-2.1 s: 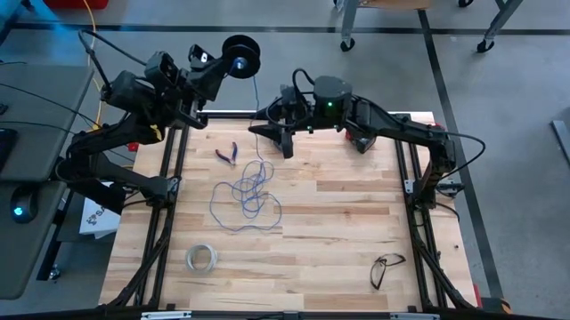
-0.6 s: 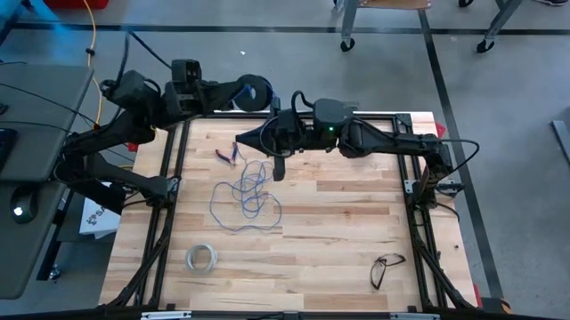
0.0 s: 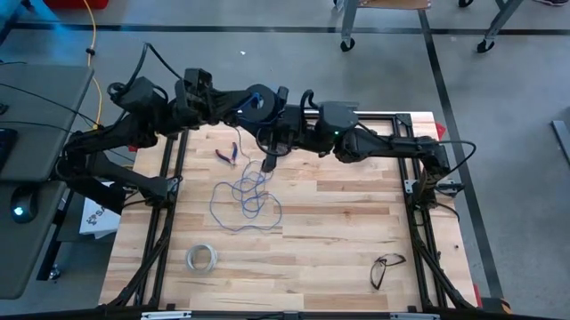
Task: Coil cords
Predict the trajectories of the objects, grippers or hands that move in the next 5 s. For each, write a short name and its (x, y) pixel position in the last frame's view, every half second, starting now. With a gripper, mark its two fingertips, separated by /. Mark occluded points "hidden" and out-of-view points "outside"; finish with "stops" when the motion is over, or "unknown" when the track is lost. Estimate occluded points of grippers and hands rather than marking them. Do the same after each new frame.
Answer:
black cord spool: (259, 104) (255, 108) (250, 120) (245, 132) (245, 148) (240, 124) (224, 82) (239, 78) (255, 87) (261, 94) (263, 95)
robot's left gripper: (252, 97)/(252, 97) (247, 99)/(247, 99) (241, 98)/(241, 98) (239, 122)/(239, 122) (241, 137)/(241, 137) (236, 116)/(236, 116) (217, 76)/(217, 76) (231, 68)/(231, 68) (248, 86)/(248, 86) (257, 96)/(257, 96) (256, 92)/(256, 92)
robot's right gripper: (235, 117)/(235, 117) (233, 119)/(233, 119) (233, 126)/(233, 126) (237, 155)/(237, 155) (253, 160)/(253, 160) (277, 157)/(277, 157) (292, 164)/(292, 164) (281, 162)/(281, 162) (275, 109)/(280, 97) (275, 112)/(280, 101) (272, 117)/(272, 117)

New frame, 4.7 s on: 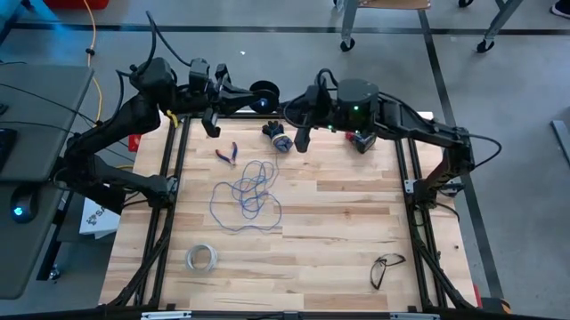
black cord spool: (264, 97) (262, 92) (259, 84) (254, 77) (250, 71) (249, 70) (249, 70) (248, 73) (255, 84) (256, 93) (255, 103)
robot's left gripper: (257, 96)/(257, 96) (256, 85)/(256, 85) (254, 81)/(254, 81) (245, 73)/(245, 73) (240, 69)/(240, 69) (239, 68)/(239, 68) (238, 66)/(238, 66) (238, 64)/(238, 64) (248, 74)/(248, 74) (250, 84)/(250, 84) (252, 101)/(252, 101)
robot's right gripper: (275, 110)/(277, 105) (273, 119)/(273, 119) (272, 121)/(272, 121) (280, 125)/(282, 119) (260, 129)/(264, 117) (256, 131)/(258, 123) (255, 130)/(257, 124) (240, 125)/(240, 125) (236, 112)/(236, 112) (233, 106)/(233, 106) (238, 97)/(238, 97)

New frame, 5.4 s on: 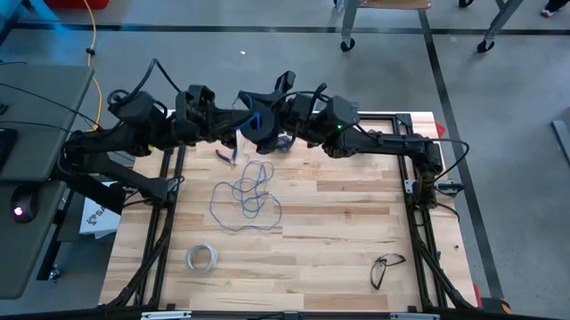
black cord spool: (256, 123) (248, 140) (226, 105) (217, 75) (221, 77) (232, 78) (240, 83) (242, 84) (244, 82) (246, 82) (252, 91)
robot's left gripper: (254, 117)/(254, 117) (243, 129)/(243, 129) (220, 104)/(220, 104) (211, 77)/(211, 77) (213, 82)/(213, 82) (222, 81)/(222, 81) (230, 84)/(230, 84) (233, 85)/(233, 85) (233, 83)/(233, 83) (235, 73)/(235, 73) (245, 76)/(245, 76)
robot's right gripper: (240, 91)/(240, 91) (246, 77)/(246, 77) (256, 71)/(256, 71) (258, 78)/(258, 78) (255, 89)/(256, 87) (258, 109)/(260, 102) (270, 125)/(270, 117) (264, 130)/(264, 123) (264, 128)/(264, 127) (253, 144)/(253, 144) (247, 137)/(247, 137)

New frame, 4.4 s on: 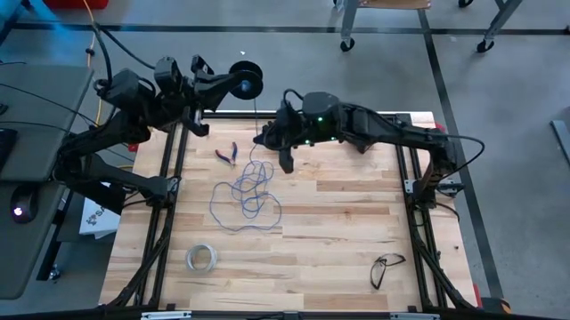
black cord spool: (245, 80) (251, 89) (256, 98) (262, 108) (249, 136) (241, 107) (235, 80) (232, 68) stops
robot's left gripper: (236, 75)/(236, 75) (237, 72)/(237, 72) (259, 85)/(259, 85) (262, 94)/(262, 94) (254, 131)/(254, 131) (238, 107)/(238, 107) (226, 72)/(226, 72) (221, 59)/(221, 59) stops
robot's right gripper: (254, 142)/(254, 142) (249, 139)/(249, 139) (242, 129)/(242, 129) (241, 117)/(241, 117) (247, 94)/(247, 94) (269, 87)/(269, 87) (270, 95)/(270, 95) (265, 118)/(268, 106) (257, 125)/(260, 112) (261, 123)/(263, 116) (263, 120)/(264, 118)

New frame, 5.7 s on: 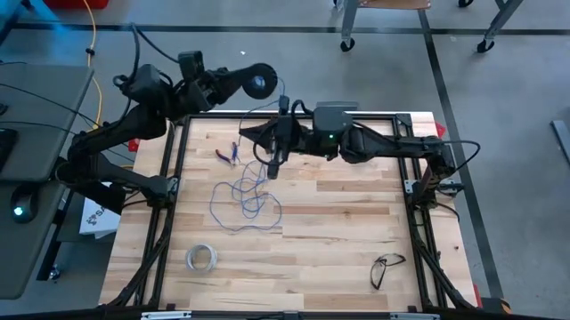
black cord spool: (259, 81) (263, 96) (256, 121) (236, 132) (225, 102) (227, 77) (247, 82) (247, 79) (245, 78) (250, 82) (256, 90)
robot's left gripper: (253, 68)/(253, 68) (259, 83)/(259, 83) (255, 106)/(255, 106) (235, 119)/(235, 119) (226, 101)/(226, 101) (224, 74)/(224, 74) (240, 75)/(240, 75) (239, 71)/(239, 71) (239, 71)/(239, 71) (239, 70)/(239, 70) (249, 74)/(249, 74)
robot's right gripper: (240, 132)/(240, 132) (236, 116)/(236, 116) (239, 104)/(239, 104) (248, 89)/(248, 89) (277, 77)/(277, 77) (281, 90)/(281, 89) (276, 138)/(278, 124) (272, 145)/(273, 132) (272, 138)/(273, 132) (272, 135)/(273, 135) (240, 132)/(240, 132)

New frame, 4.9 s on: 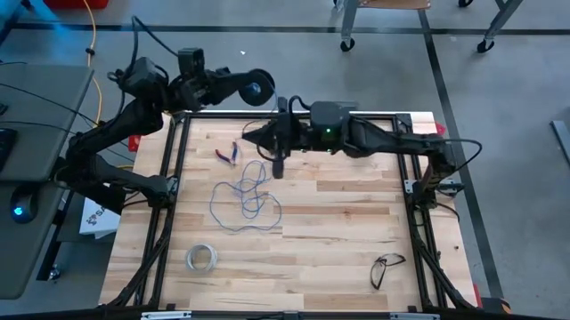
black cord spool: (256, 87) (256, 101) (259, 103) (254, 93) (251, 91) (253, 91) (257, 99) (255, 116) (258, 143) (249, 140) (229, 75)
robot's left gripper: (250, 75)/(250, 75) (251, 88)/(251, 88) (253, 89)/(253, 89) (247, 80)/(247, 80) (239, 69)/(239, 69) (247, 79)/(247, 79) (260, 93)/(260, 93) (250, 101)/(250, 101) (257, 127)/(257, 127) (249, 133)/(249, 133) (222, 75)/(222, 75)
robot's right gripper: (244, 137)/(244, 137) (239, 111)/(239, 111) (237, 116)/(237, 116) (236, 121)/(236, 121) (235, 132)/(235, 132) (236, 119)/(236, 119) (237, 113)/(237, 113) (242, 103)/(242, 103) (246, 95)/(246, 95) (273, 67)/(273, 67) (285, 83)/(285, 83)

